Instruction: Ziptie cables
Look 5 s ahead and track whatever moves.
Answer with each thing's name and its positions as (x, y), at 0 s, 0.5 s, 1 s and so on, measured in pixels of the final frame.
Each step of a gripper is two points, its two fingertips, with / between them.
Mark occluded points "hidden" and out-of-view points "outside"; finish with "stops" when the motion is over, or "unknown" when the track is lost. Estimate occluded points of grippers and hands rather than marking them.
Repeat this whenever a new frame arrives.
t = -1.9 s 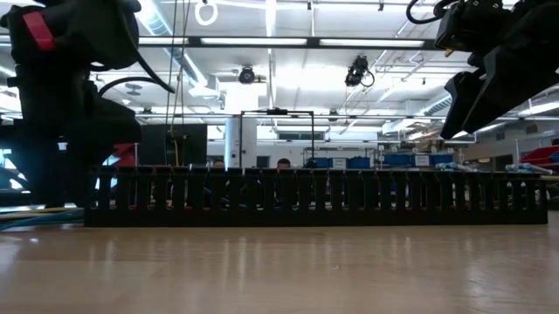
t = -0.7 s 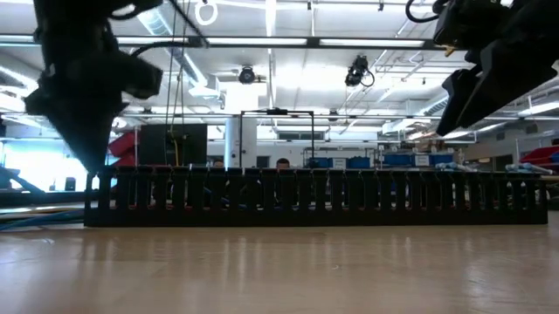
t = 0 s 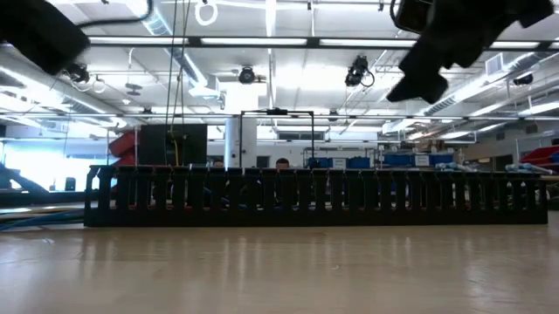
robot's left gripper: outside outside outside outside outside (13, 216)/(13, 216) (121, 208)/(121, 208) (203, 203)/(203, 203) (206, 208)/(206, 208) (211, 171)/(211, 171) (216, 92)/(216, 92)
robot's right gripper: (399, 64)/(387, 95) (374, 60)/(365, 88) (378, 59)/(367, 87) (373, 54)/(364, 82) (370, 46)/(359, 74) (371, 48)/(359, 74) (359, 70)/(352, 87) (352, 82)/(350, 96) (367, 104)/(366, 114) (345, 140)/(345, 143) (310, 137)/(307, 141)

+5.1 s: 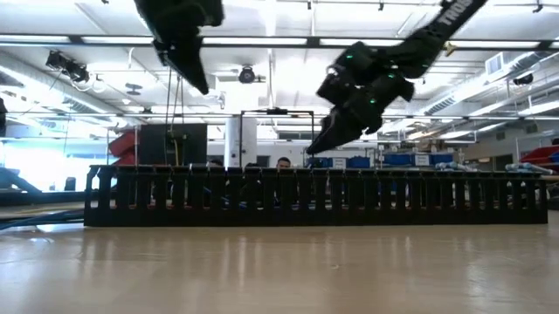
robot's left gripper: (207, 93)/(207, 93) (188, 115)/(188, 115) (188, 116)/(188, 116) (196, 91)/(196, 91) (197, 85)/(197, 85) (207, 88)/(207, 88) (197, 110)/(198, 112) (181, 118)/(184, 124) (196, 128)/(198, 128) (204, 149)/(191, 139) (184, 170)/(165, 158)
robot's right gripper: (309, 149)/(305, 151) (314, 199)/(306, 196) (317, 201)/(306, 195) (292, 142)/(284, 137) (298, 144)/(289, 139) (268, 127)/(265, 122) (273, 130)/(268, 125) (296, 183)/(280, 176) (295, 186)/(280, 181) (327, 194)/(314, 191) (322, 193)/(310, 189)

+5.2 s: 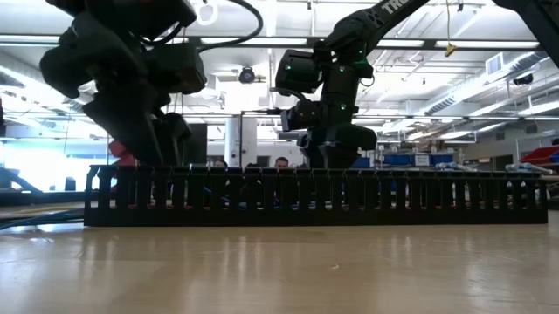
black slotted cable duct: (316, 197) (287, 191) (258, 186) (192, 179) (169, 179) (171, 190) (171, 194) stops
bundle of colored cables: (258, 202) (241, 197) (225, 192) (177, 183) (160, 183) (163, 195) (164, 200) stops
long black duct cover: hidden hidden hidden (259, 207) (259, 207) (259, 207) (258, 207) (257, 207) (258, 207) (265, 207) (270, 207)
robot's left gripper: (175, 180)/(157, 170) (139, 197)/(133, 195) (70, 211)/(69, 211) (49, 165)/(49, 165) outside outside (119, 130)/(105, 130) (151, 123)/(142, 124) stops
robot's right gripper: (321, 193)/(310, 189) (322, 193)/(311, 190) (326, 193)/(315, 190) (326, 194)/(317, 190) (316, 192)/(307, 187) (308, 188)/(297, 185) (287, 180)/(275, 177) (283, 188)/(271, 184) (289, 203)/(277, 199) (302, 205)/(290, 204) (302, 207)/(290, 204)

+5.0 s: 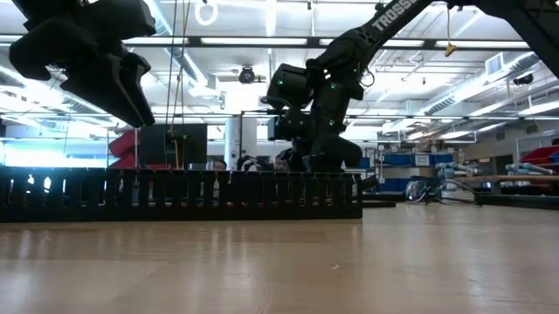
long black duct cover: (270, 207) (274, 207) (309, 199) (328, 205) (328, 205) (328, 205) (328, 205) (328, 205) (328, 205) (328, 205) (333, 205)
robot's left gripper: (151, 123)/(141, 125) (150, 123)/(140, 125) (148, 125)/(137, 127) (140, 130)/(128, 133) (139, 119)/(131, 119) (146, 113)/(138, 112) (147, 111)/(139, 111) (148, 110)/(140, 111) (148, 111)/(139, 111) (148, 110)/(140, 110) (150, 108)/(142, 107)
robot's right gripper: (302, 207)/(290, 204) (304, 207)/(293, 203) (341, 193)/(328, 192) (376, 175)/(366, 179) (340, 152)/(332, 151) (258, 150)/(256, 150) (252, 179)/(250, 177) (251, 179)/(248, 176) (254, 180)/(252, 180) (261, 204)/(259, 201) (271, 208)/(268, 206)

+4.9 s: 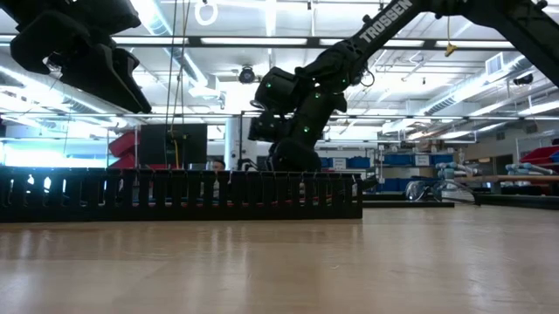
black slotted cable duct: (171, 194) (171, 194) (171, 194) (171, 194) (169, 194) (158, 190) (147, 186) (142, 194) (142, 194) (145, 195) (151, 195)
bundle of colored cables: (164, 200) (164, 200) (164, 200) (164, 200) (162, 199) (151, 195) (140, 192) (136, 200) (136, 200) (138, 200) (144, 200)
long black duct cover: (330, 205) (344, 205) (351, 205) stops
robot's left gripper: (148, 110)/(140, 110) (175, 114)/(165, 112) (205, 154)/(196, 154) (207, 168)/(197, 167) (192, 189)/(187, 190) (151, 208)/(151, 208) (131, 199)/(130, 199) (126, 200)/(112, 202) (155, 177)/(137, 176) (187, 144)/(168, 134) (203, 159)/(186, 156)
robot's right gripper: (267, 207)/(265, 204) (282, 211)/(278, 210) (286, 213)/(283, 213) stops

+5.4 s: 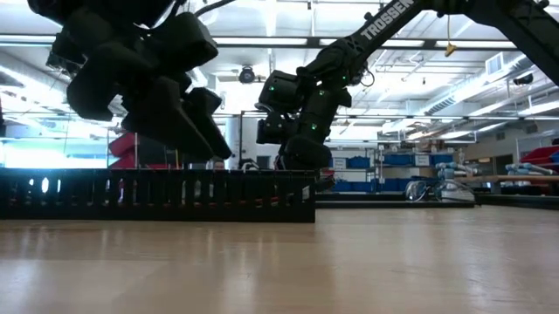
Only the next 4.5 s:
long black duct cover: (350, 205) (349, 205) (347, 205) (346, 205) (346, 205) (346, 205) (349, 205) (352, 205) (360, 205) (373, 204)
robot's left gripper: (227, 154)/(211, 154) (236, 146)/(220, 147) (254, 133)/(245, 116) (256, 174)/(247, 167) (259, 185)/(254, 176) (253, 191)/(249, 187) (250, 193)/(247, 191) (247, 195)/(245, 193) (247, 195)/(247, 193) (246, 196)/(250, 195)
robot's right gripper: (287, 214)/(283, 213) (286, 212)/(281, 211) (285, 209)/(280, 209) (285, 209)/(280, 208) (286, 209)/(281, 208) (287, 209)/(282, 208) (287, 209)/(282, 208) (290, 209)/(285, 209) (301, 204)/(295, 204) (306, 195)/(300, 196)

